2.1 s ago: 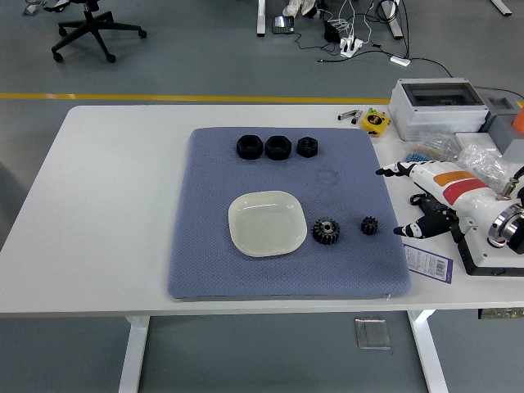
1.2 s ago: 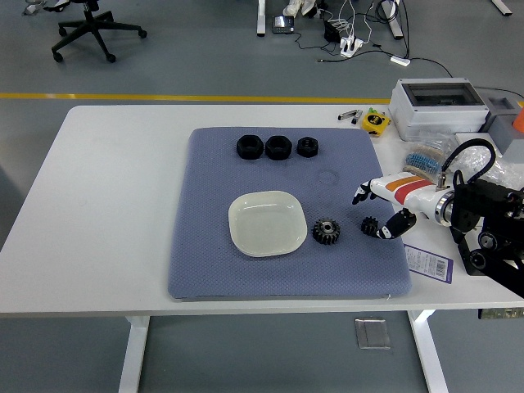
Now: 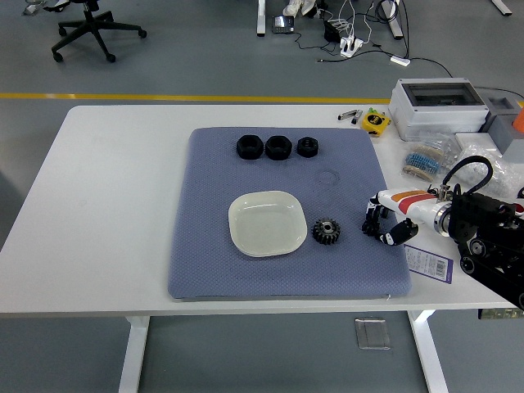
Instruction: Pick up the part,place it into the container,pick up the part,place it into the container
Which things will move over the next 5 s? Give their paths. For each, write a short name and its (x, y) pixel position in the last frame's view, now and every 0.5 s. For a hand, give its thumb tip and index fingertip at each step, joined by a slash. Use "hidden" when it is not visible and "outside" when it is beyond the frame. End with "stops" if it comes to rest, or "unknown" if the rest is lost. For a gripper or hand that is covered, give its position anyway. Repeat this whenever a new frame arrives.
small black gear: (370, 227) (366, 226) (361, 218) (333, 207) (285, 216) (274, 232) stops
white and black robot hand: (379, 237)/(368, 220) (374, 233)/(365, 220) (367, 228)/(361, 213) (339, 217)/(333, 201) (291, 222)/(284, 204) (286, 230)/(273, 192) (318, 230)/(300, 183) (333, 235)/(316, 199) (327, 241)/(315, 214) (327, 243)/(317, 220) (325, 241)/(317, 220)

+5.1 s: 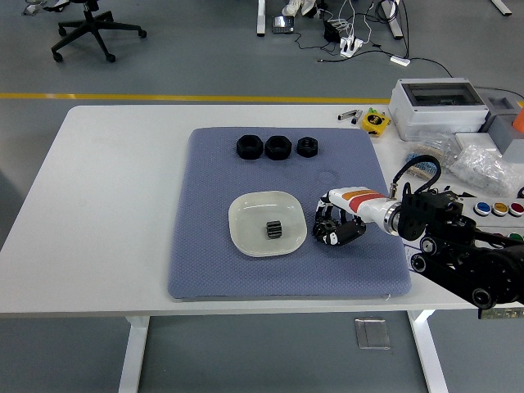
small black gear: (274, 230) (274, 230) hidden hidden (275, 242) stops
large black gear: (326, 230) (315, 214) (266, 218) (251, 233) (253, 242) stops
white and black robot hand: (324, 240)/(317, 219) (313, 223)/(306, 202) (264, 230)/(256, 205) (249, 245)/(239, 219) (249, 237)/(242, 192) (265, 200)/(269, 156) (324, 171)/(315, 148) (389, 199)/(365, 164) (395, 210)/(380, 172) stops

